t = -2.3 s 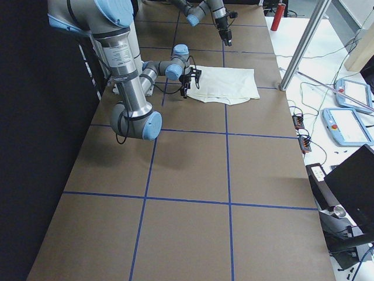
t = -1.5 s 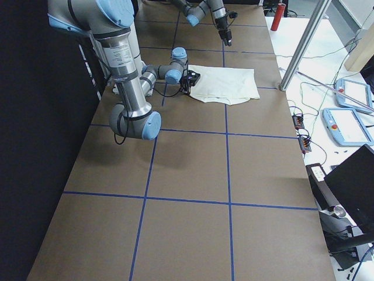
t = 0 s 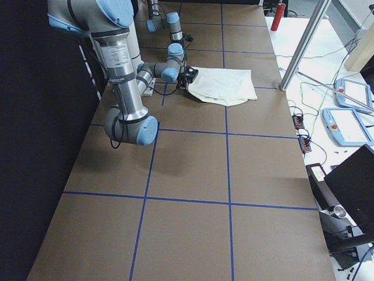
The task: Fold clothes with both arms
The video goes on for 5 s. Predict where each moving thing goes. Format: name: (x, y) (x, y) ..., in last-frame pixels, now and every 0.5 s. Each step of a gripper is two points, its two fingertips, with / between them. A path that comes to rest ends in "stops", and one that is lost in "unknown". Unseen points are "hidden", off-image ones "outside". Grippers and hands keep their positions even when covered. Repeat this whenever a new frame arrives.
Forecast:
cream cloth garment: (221, 85) (221, 85) (216, 84) (203, 83) (198, 82) (202, 83) (205, 84) stops
robot's left gripper: (181, 65)/(185, 66) (181, 68)/(184, 70) (183, 69)/(183, 69) (168, 60)/(168, 60) (170, 51)/(171, 52) (195, 53)/(195, 53) (205, 58)/(205, 58) (212, 61)/(213, 62) (213, 55)/(214, 57) (211, 58)/(211, 58) (210, 63)/(210, 63)
robot's right gripper: (186, 89)/(185, 90) (186, 89)/(185, 89) (185, 89)/(185, 90) (171, 83)/(171, 84) (168, 77)/(168, 77) (192, 80)/(191, 81) (204, 84)/(204, 85) (209, 88)/(208, 88) stops

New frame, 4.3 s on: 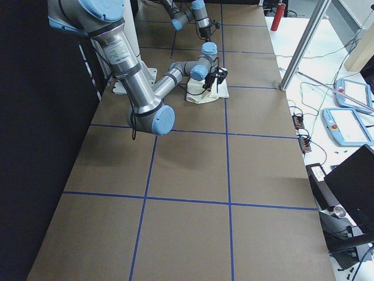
robot's left gripper: (211, 55)/(211, 56) (211, 61)/(211, 61) (206, 66)/(206, 66) (196, 67)/(196, 67) (186, 59)/(186, 59) (199, 61)/(199, 61) (206, 66)/(207, 66) (209, 69)/(209, 69) (210, 68)/(210, 68) (210, 64)/(210, 64) (210, 64)/(211, 63)
robot's right gripper: (210, 90)/(209, 91) (211, 89)/(211, 90) (211, 89)/(211, 89) (211, 89)/(211, 89) (211, 89)/(211, 89) (211, 89)/(211, 89) (211, 89)/(211, 89) (211, 89)/(211, 89) (212, 88)/(212, 89) (217, 89)/(216, 89) (219, 92)/(219, 92)

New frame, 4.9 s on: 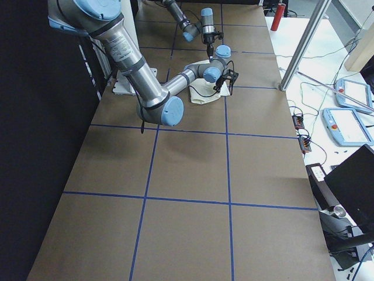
cream cloth garment: (209, 82) (208, 82) (208, 81) (207, 81) (207, 81) (206, 81) (205, 79) (204, 77) stops
robot's left gripper: (210, 63)/(211, 63) (211, 64)/(211, 64) (210, 61)/(211, 60) (204, 66)/(204, 66) (197, 71)/(197, 71) (196, 70)/(196, 70) (194, 65)/(194, 65) (193, 62)/(193, 62) (191, 58)/(191, 58) (191, 59)/(191, 59) (190, 51)/(190, 51)
robot's right gripper: (219, 91)/(219, 92) (226, 87)/(222, 93) (233, 80)/(228, 92) (230, 84)/(224, 95) (230, 84)/(224, 96) (230, 83)/(224, 95) (229, 83)/(223, 95) (229, 83)/(223, 95) stops

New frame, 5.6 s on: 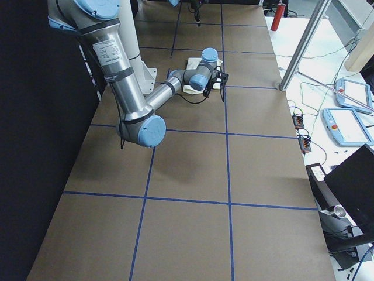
robot's left gripper: (198, 29)/(198, 29) (201, 23)/(201, 23) (201, 23)/(201, 23) (201, 23)/(201, 23) (201, 23)/(201, 23) (202, 16)/(202, 16) outside outside outside outside outside
robot's right gripper: (215, 89)/(210, 99) (201, 85)/(200, 86) (204, 80)/(204, 80) (217, 79)/(217, 79) (234, 79)/(234, 79) (236, 95)/(236, 95) (220, 133)/(220, 133) (202, 169)/(202, 171) (196, 169)/(195, 186) (193, 169)/(192, 189) (192, 170)/(191, 190)

